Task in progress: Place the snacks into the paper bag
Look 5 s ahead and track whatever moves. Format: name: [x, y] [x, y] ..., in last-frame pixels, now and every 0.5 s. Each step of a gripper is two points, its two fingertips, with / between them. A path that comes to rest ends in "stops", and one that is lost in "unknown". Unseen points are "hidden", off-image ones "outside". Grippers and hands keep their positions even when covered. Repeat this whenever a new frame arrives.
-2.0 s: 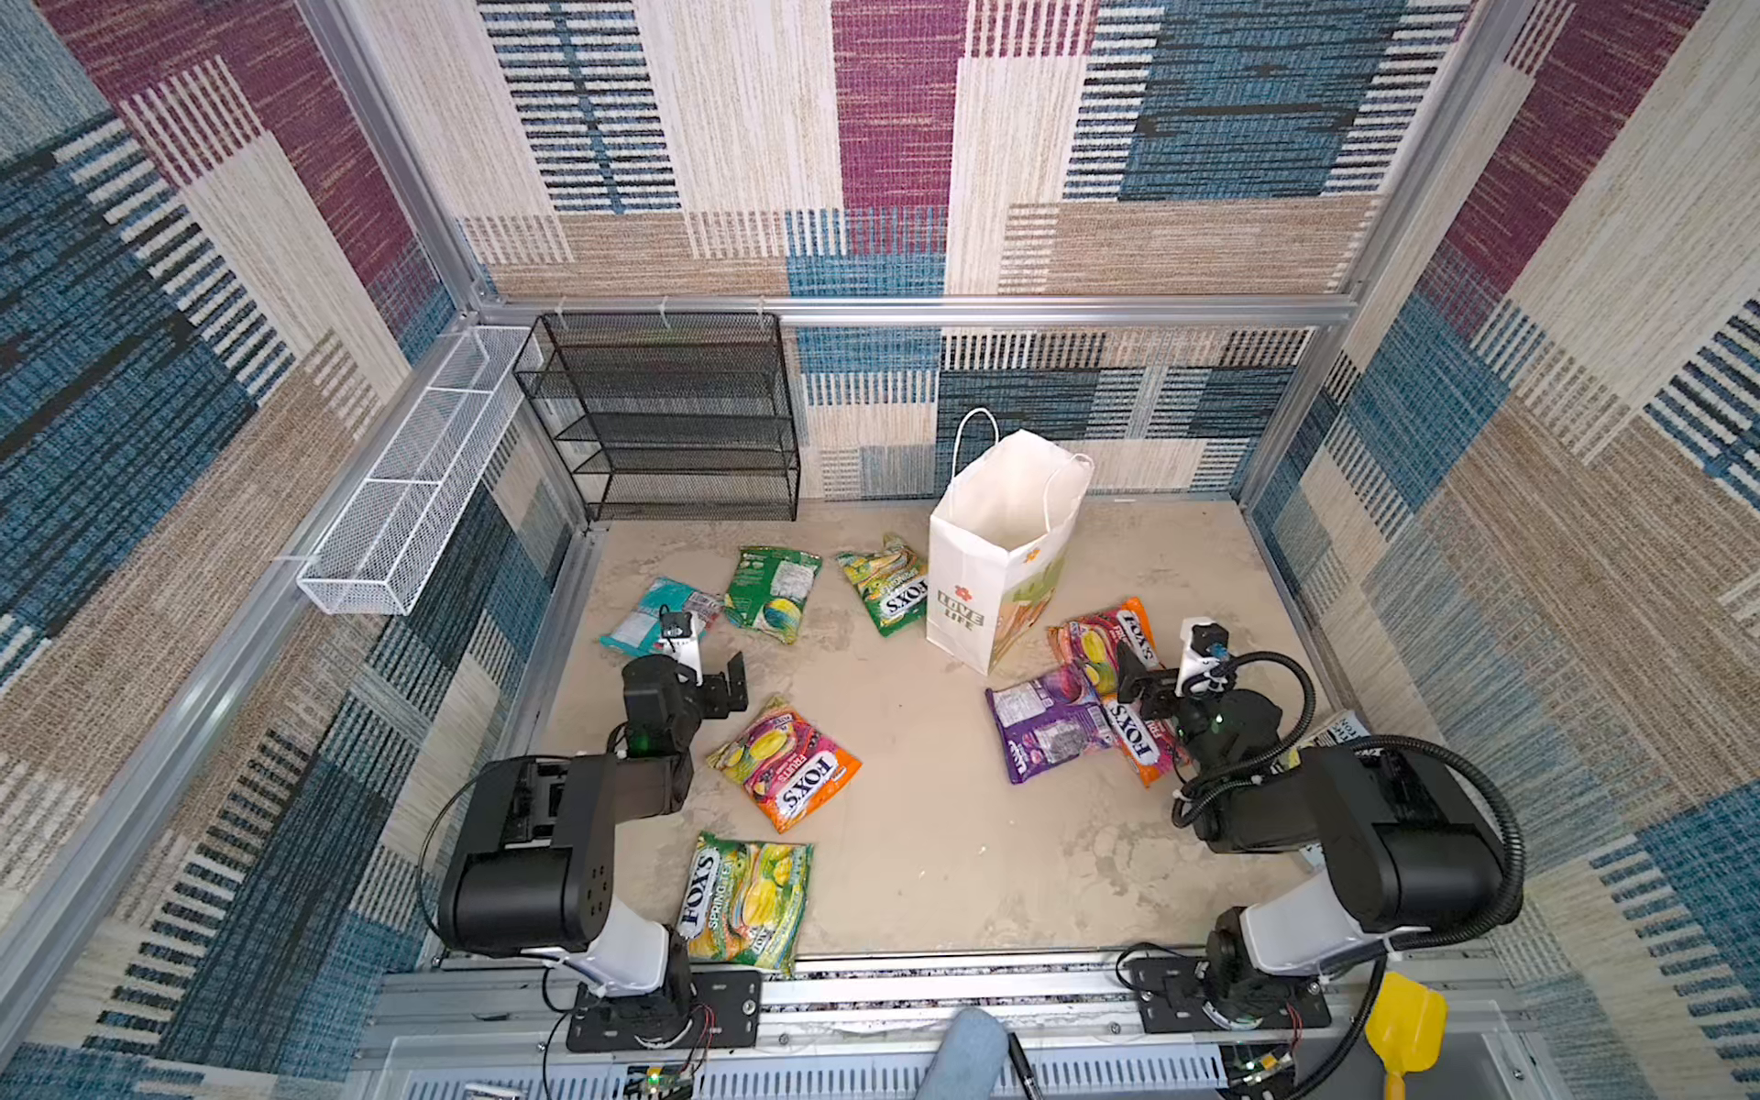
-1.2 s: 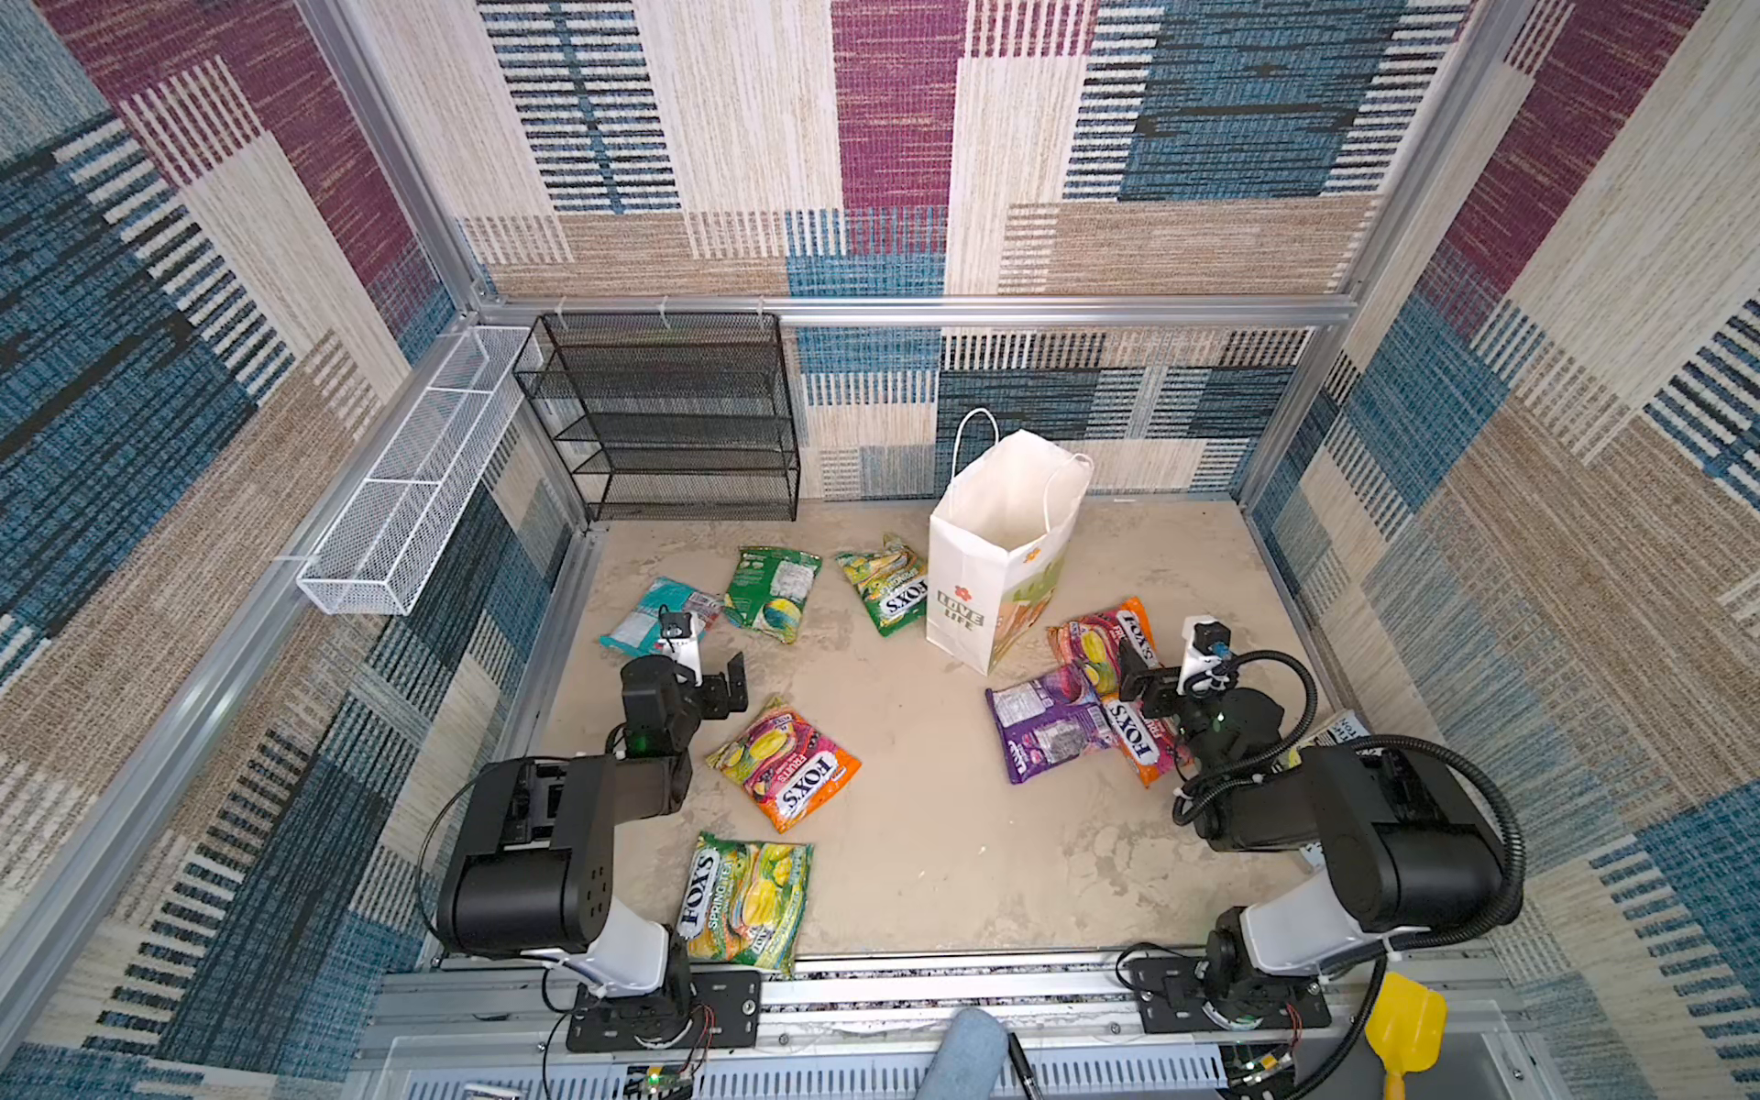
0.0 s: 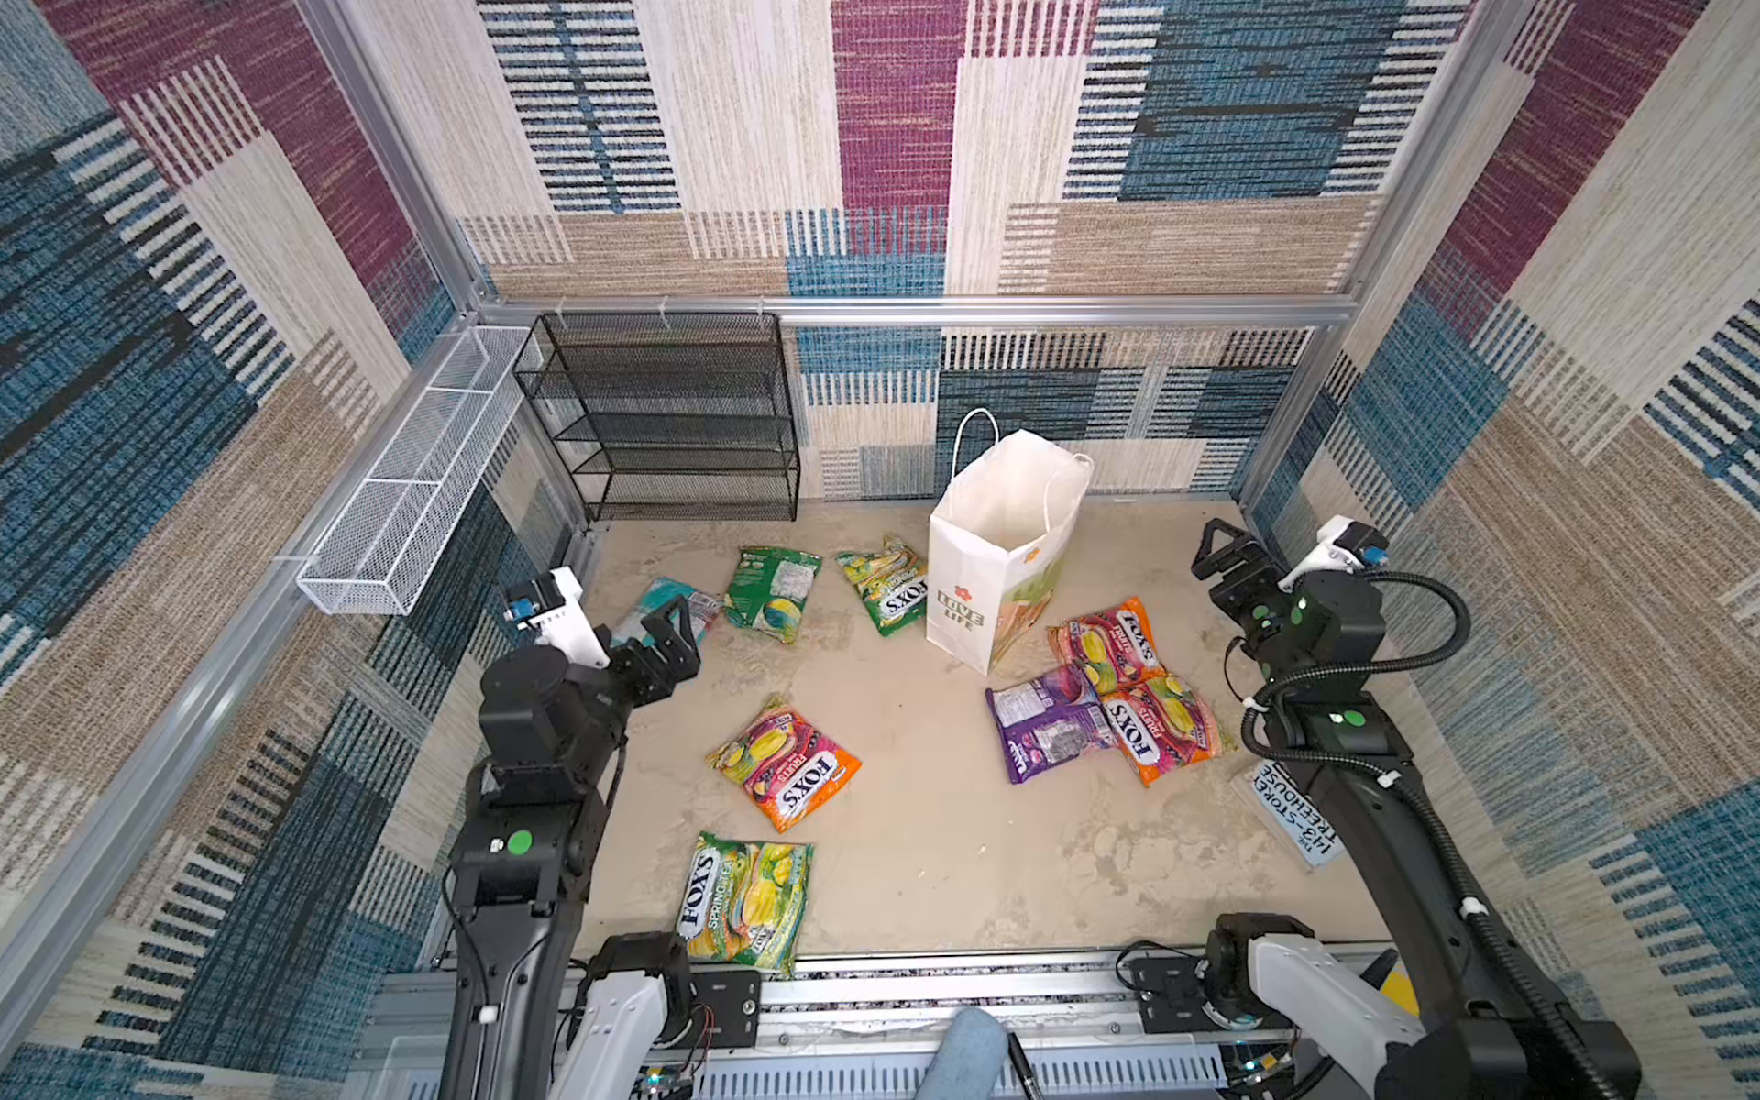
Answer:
white paper bag: [1004, 553] [1004, 553] [1004, 553] [1004, 551] [1001, 548] [996, 546] [988, 552] [973, 594] [962, 653] [950, 647] [946, 641]
robot's left gripper: [609, 628]/[683, 601] [700, 678]/[759, 671] [709, 672]/[765, 674] [697, 673]/[753, 676] [700, 677]/[755, 681] [696, 676]/[752, 676] [696, 676]/[751, 668] [699, 675]/[753, 670] [689, 675]/[745, 668] [662, 735]/[721, 692] [688, 879]/[744, 812]
robot's right gripper: [1210, 523]/[1257, 568] [1041, 488]/[1091, 536] [1031, 494]/[1070, 536] [1053, 519]/[1058, 524] [1064, 515]/[1065, 515] [1064, 497]/[1065, 498] [1044, 512]/[1046, 512] [1022, 549]/[1023, 549] [1006, 601]/[1007, 601] [989, 588]/[990, 588] [990, 593]/[991, 593]

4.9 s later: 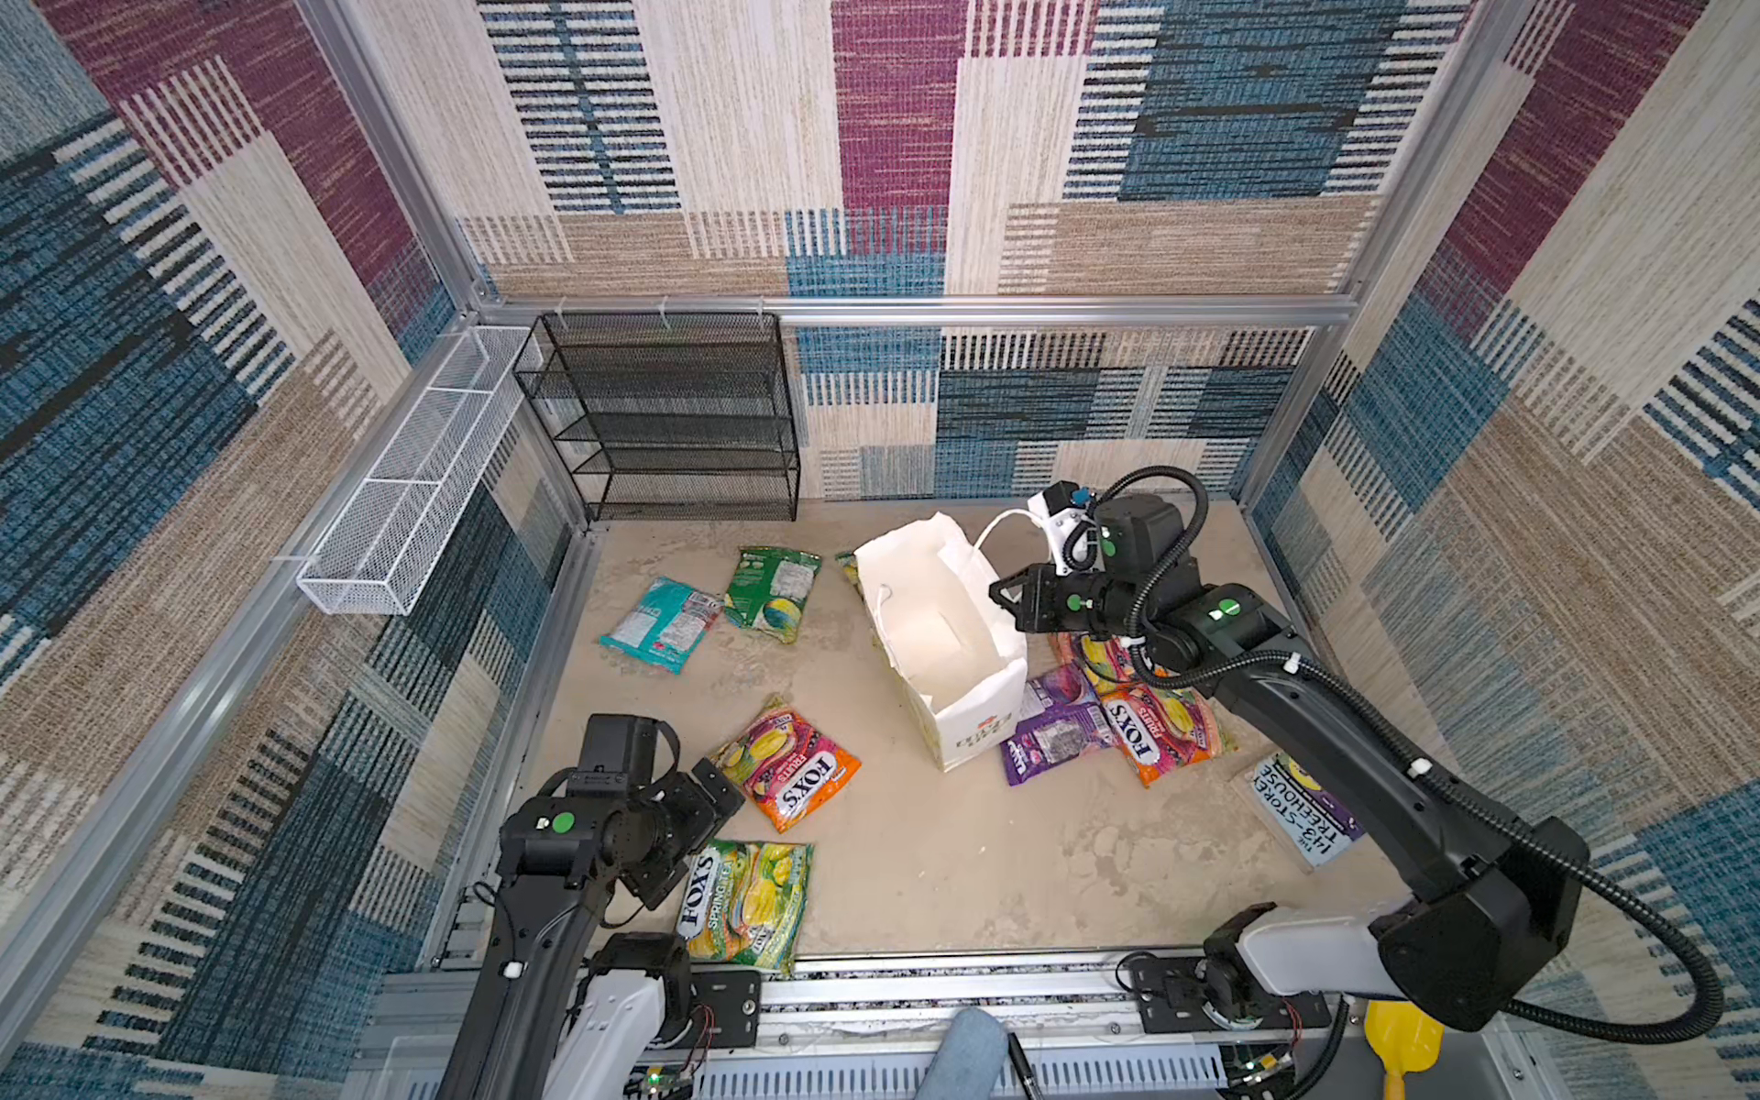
green and yellow Fox's candy packet: [745, 902] [745, 902] [762, 821] [765, 791] [765, 789] [765, 789] [770, 783] [765, 773] [767, 687] [779, 534] [945, 504]
orange and pink Fox's candy packet: [784, 762] [784, 762] [790, 714] [792, 693] stops
robot's left gripper: [686, 864]/[740, 798] [713, 907]/[760, 837] [746, 838]/[781, 770] [708, 772]/[759, 712] [715, 855]/[765, 791] [735, 859]/[767, 807] [754, 829]/[768, 802] [755, 806]/[759, 797] [740, 706]/[746, 697] [746, 540]/[755, 533] [920, 507]/[931, 506]
robot's right gripper: [990, 591]/[991, 591] [993, 594]/[994, 594] [984, 605]/[985, 605] [991, 608]/[992, 608] [992, 618]/[993, 618] stops

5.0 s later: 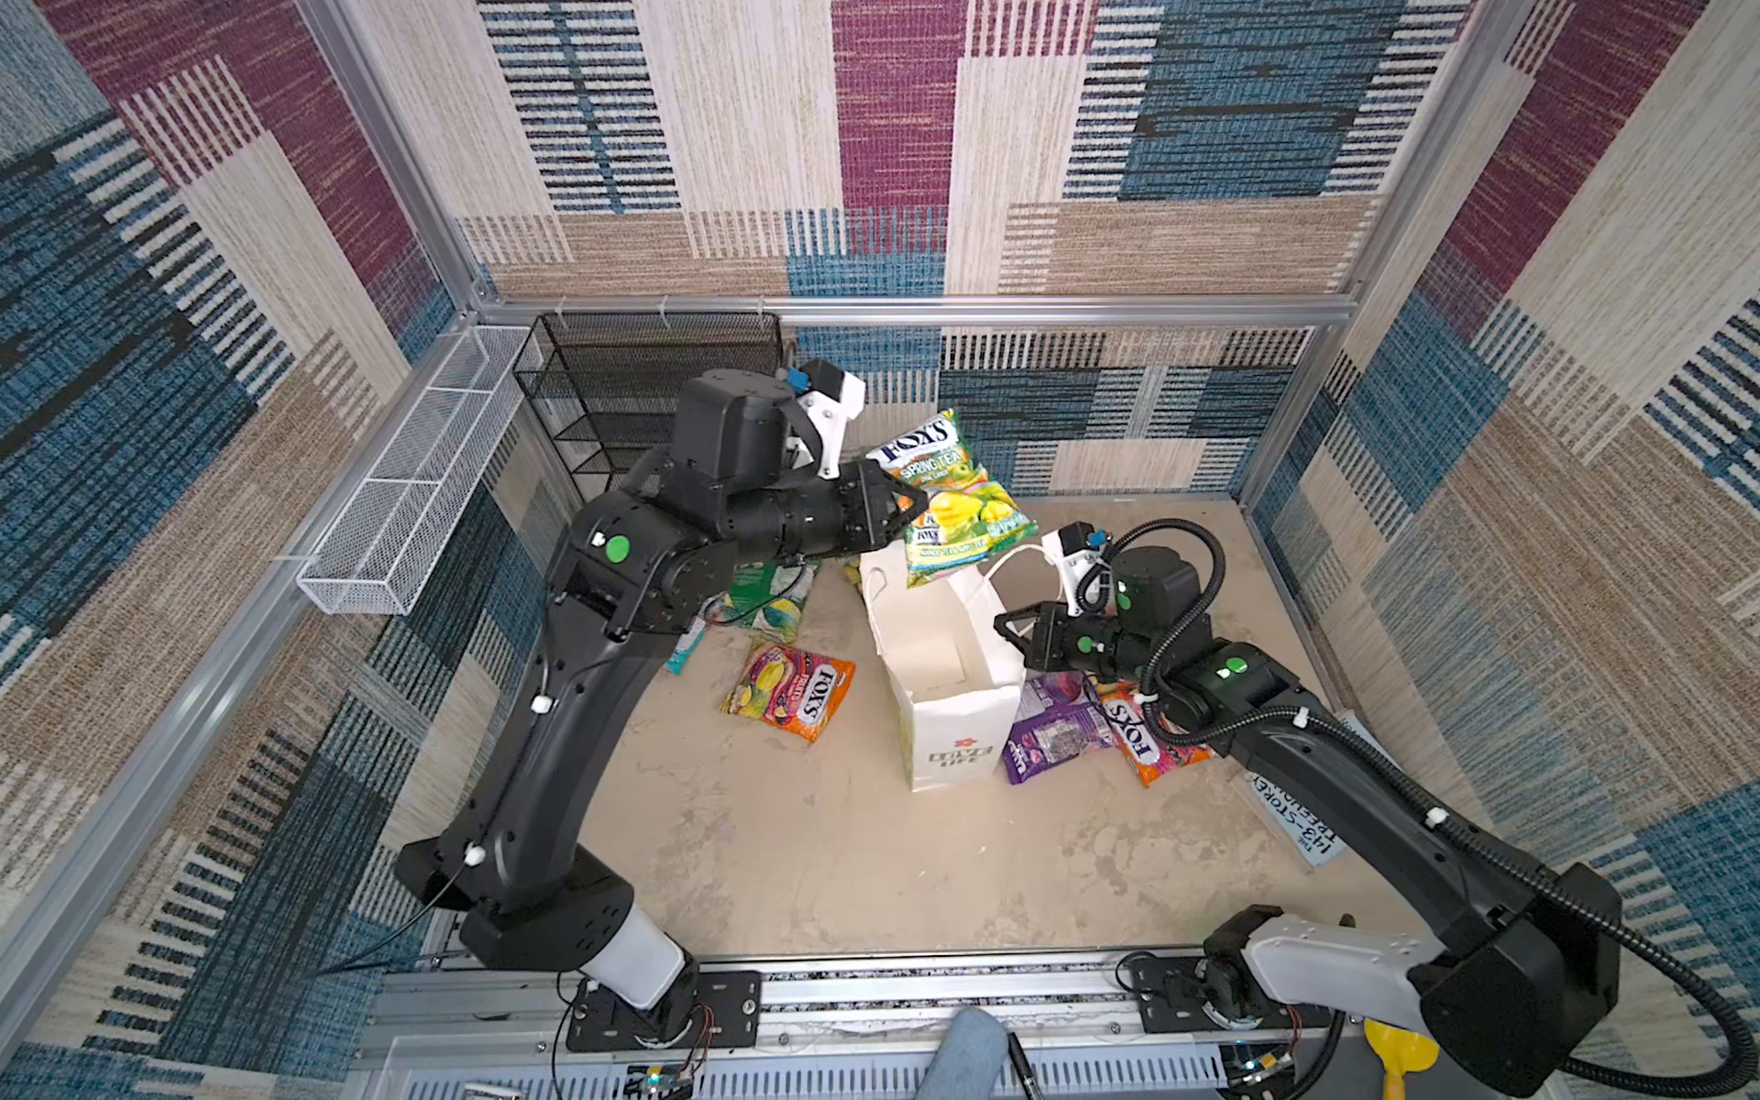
green and yellow Fox's candy packet: [946, 498] [929, 583] [932, 602] [938, 610] [945, 642] [942, 678] [937, 699] stops
robot's left gripper: [912, 503]/[923, 501] [912, 577]/[923, 577] [914, 597]/[925, 597] [918, 603]/[929, 603] [934, 624]/[946, 625] [934, 623]/[960, 624] [921, 592]/[990, 593] [793, 612]/[875, 606] [746, 719]/[808, 680] [748, 756]/[799, 708] [754, 758]/[787, 710]

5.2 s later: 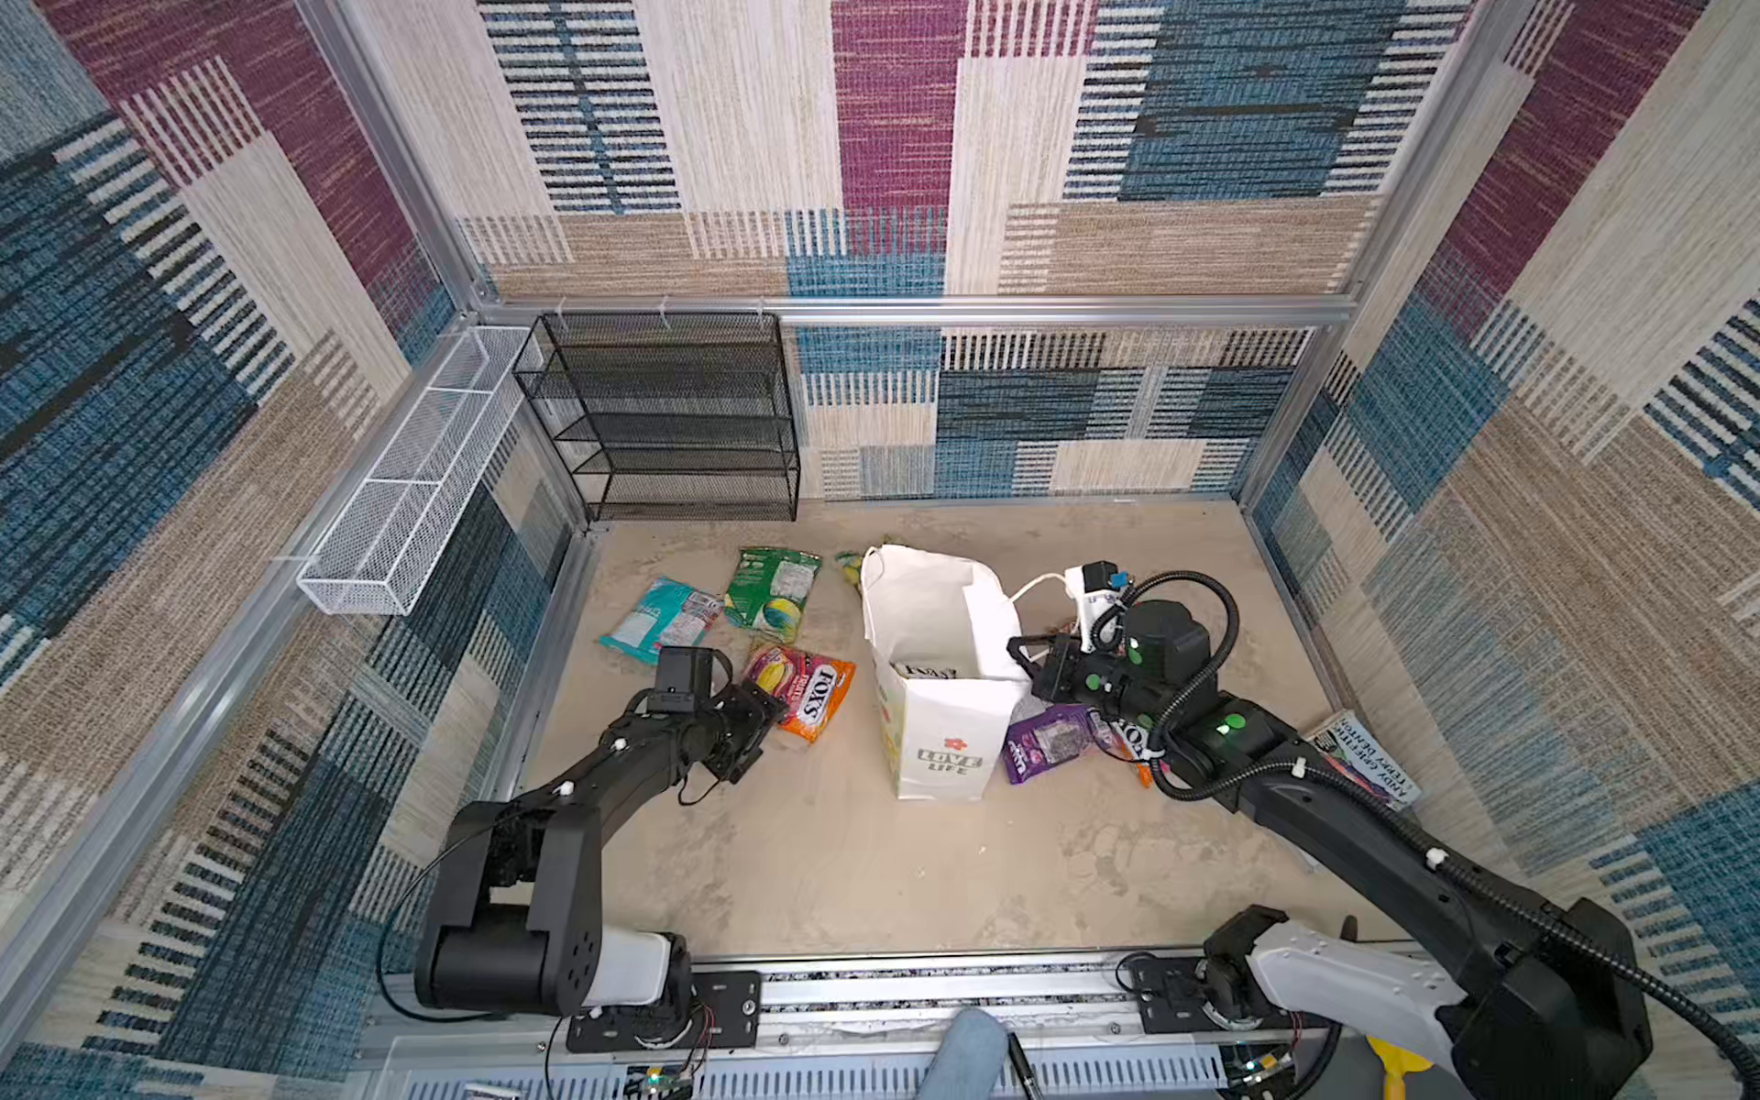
orange and pink Fox's candy packet: [792, 690] [793, 688] [790, 680] [768, 680] [747, 646] [755, 564] [842, 518] [932, 571] [929, 619] [939, 637] [943, 663]
robot's left gripper: [761, 749]/[786, 708] [778, 728]/[791, 701] [784, 714]/[787, 706] [768, 678]/[769, 674] [740, 655]/[742, 651] [733, 565]/[735, 561] [877, 501]/[880, 499] [930, 579]/[935, 579] [928, 613]/[933, 613] [940, 629]/[945, 629] [941, 635]/[964, 639]

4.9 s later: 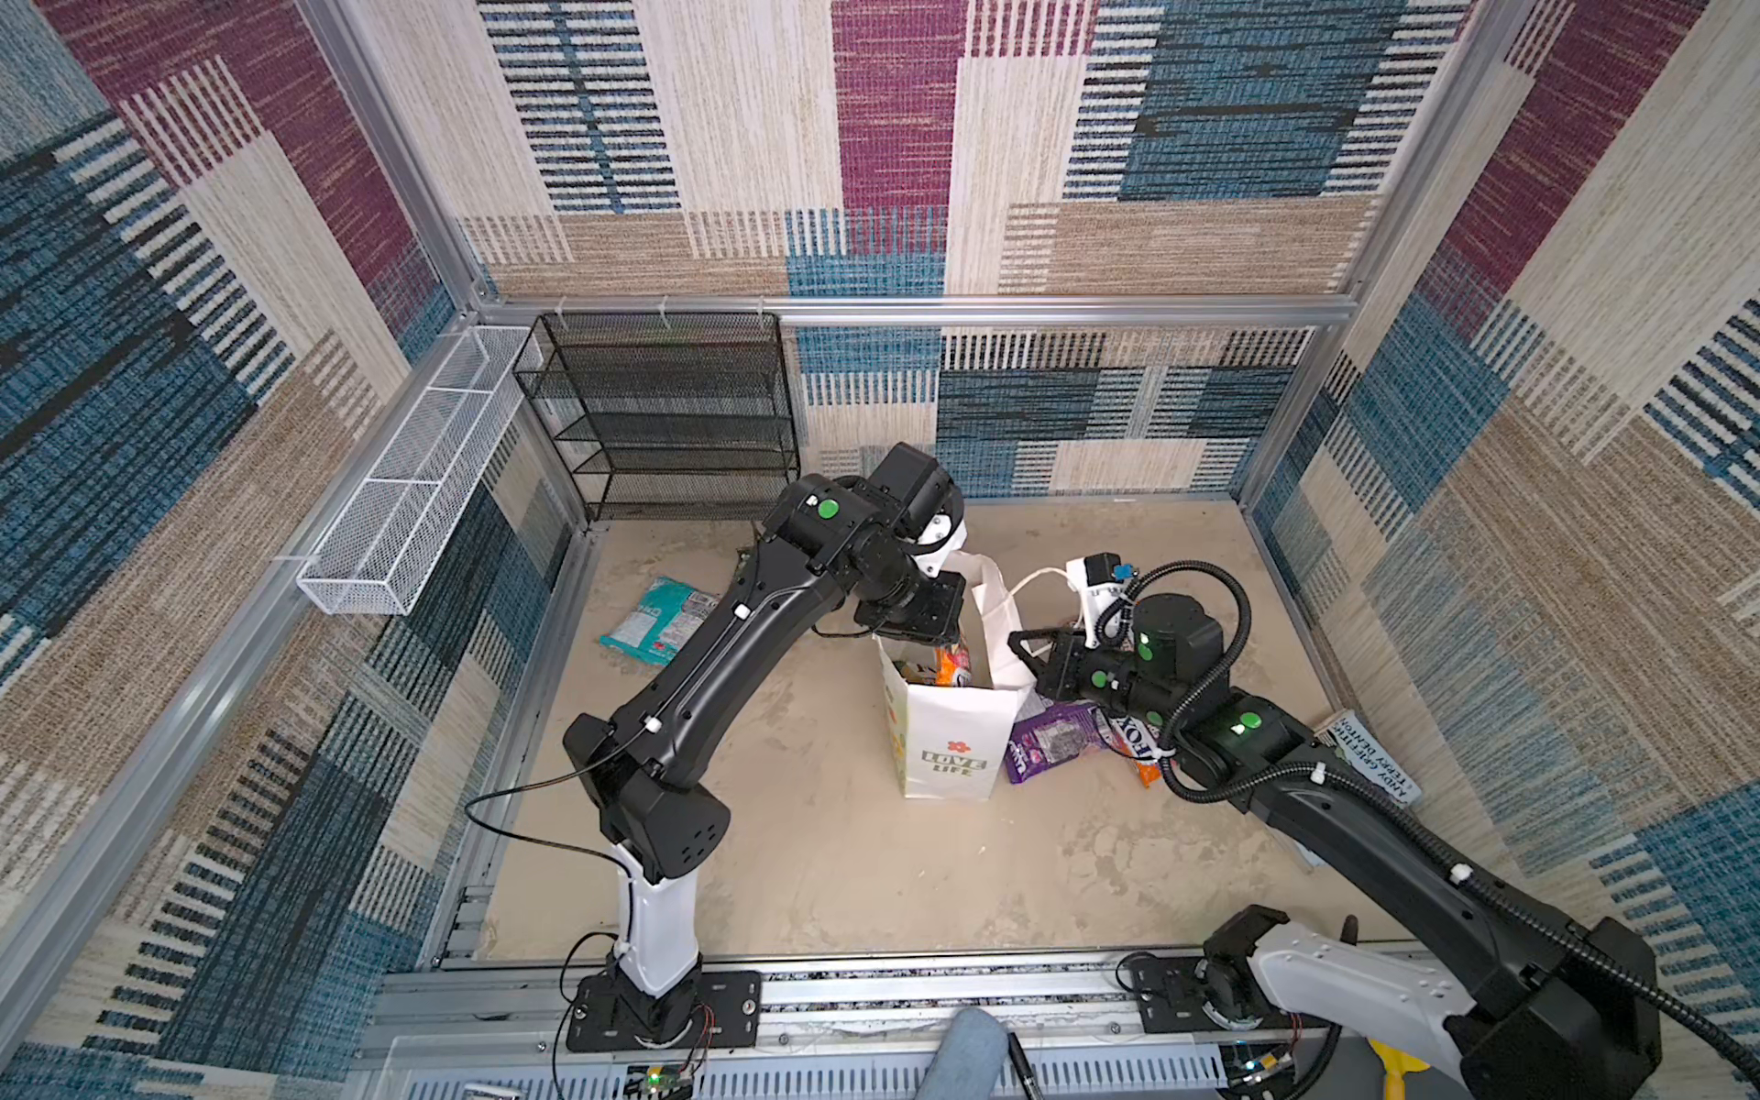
teal snack packet: [660, 624] [660, 624] hidden hidden hidden [660, 624] [660, 624] [663, 624] [670, 625] [691, 586] [779, 515]
robot's left gripper: [942, 636]/[959, 639] [940, 621]/[978, 627] [838, 592]/[915, 592] [686, 646]/[741, 596] [632, 701]/[647, 643] [633, 689]/[643, 648] [645, 672]/[651, 647] [654, 661]/[655, 659] [654, 631]/[655, 629] [689, 582]/[690, 580] [798, 486]/[800, 485]

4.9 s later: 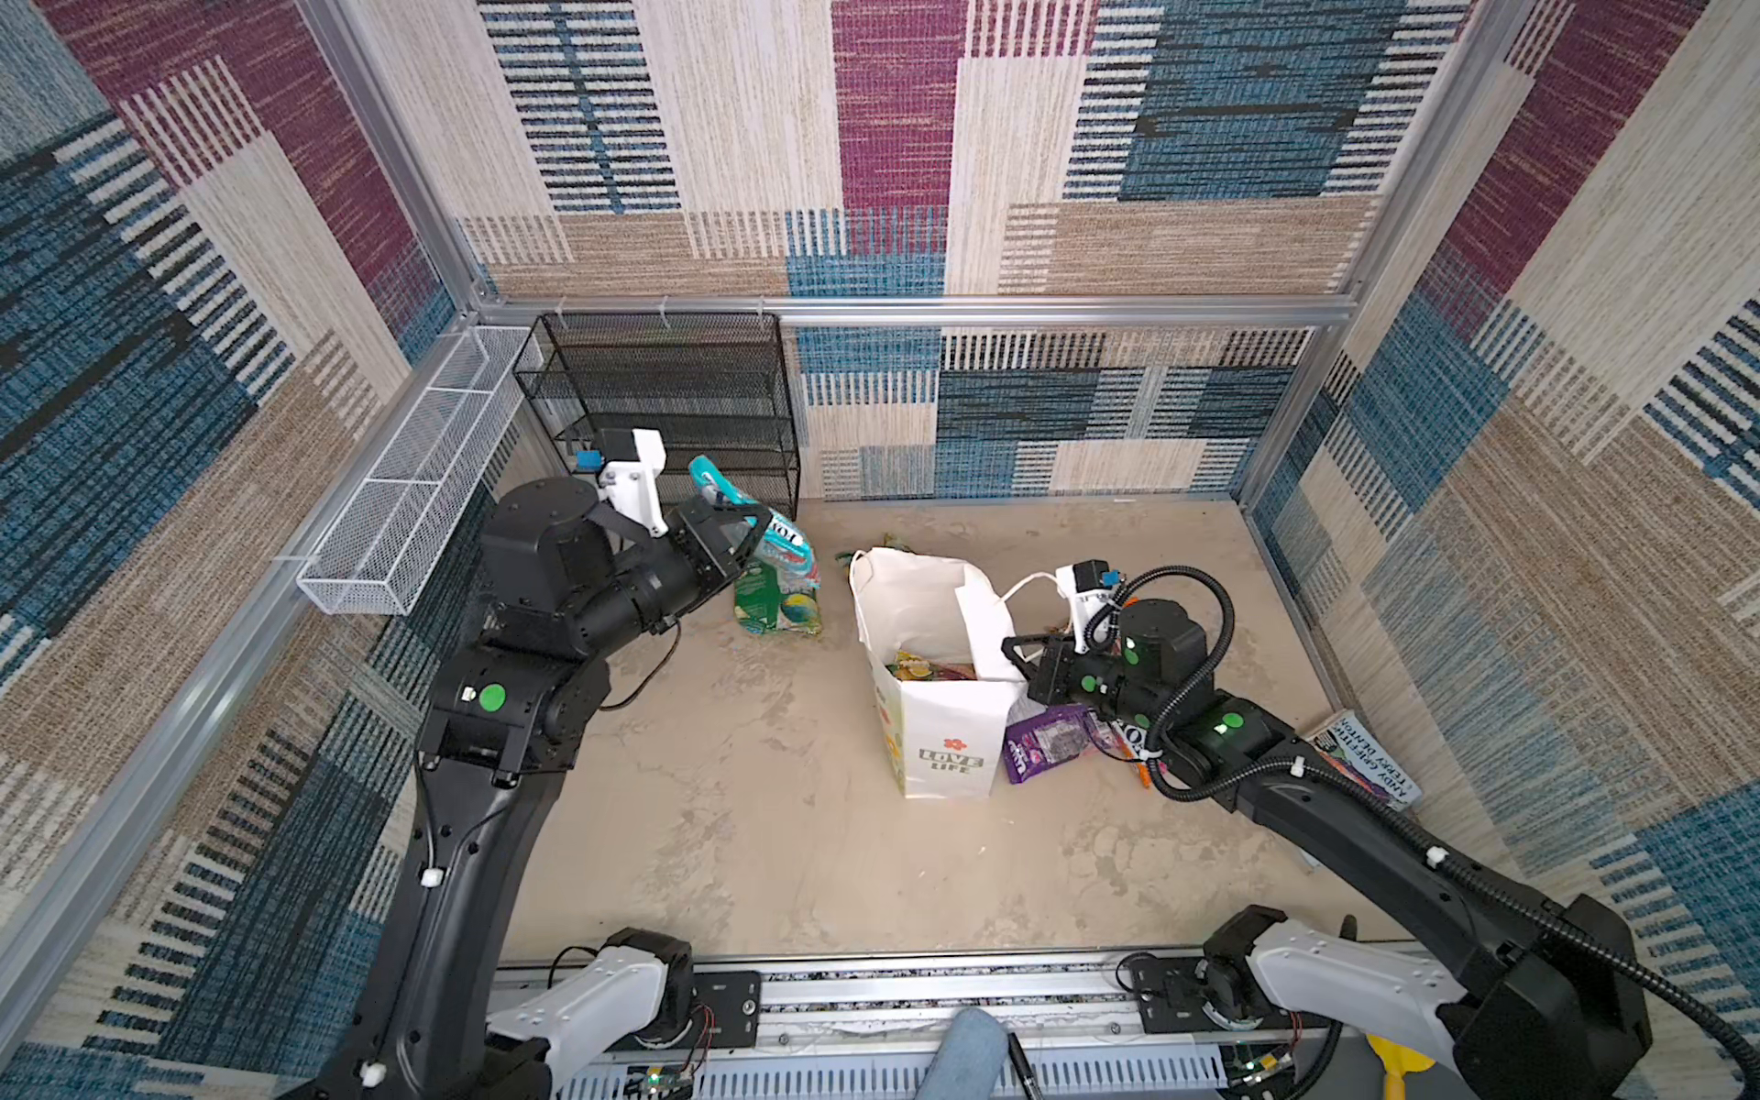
teal snack packet: [751, 511] [894, 527] [949, 577] [953, 622] [956, 643] [952, 672] stops
robot's left gripper: [766, 512]/[767, 511] [954, 493]/[955, 493] [957, 593]/[959, 594] [957, 636]/[959, 636] [962, 652]/[964, 652] [960, 662]/[982, 664] [957, 632]/[1005, 635] [854, 585]/[934, 583] [708, 643]/[770, 601] [709, 642]/[758, 601] [731, 633]/[774, 599]

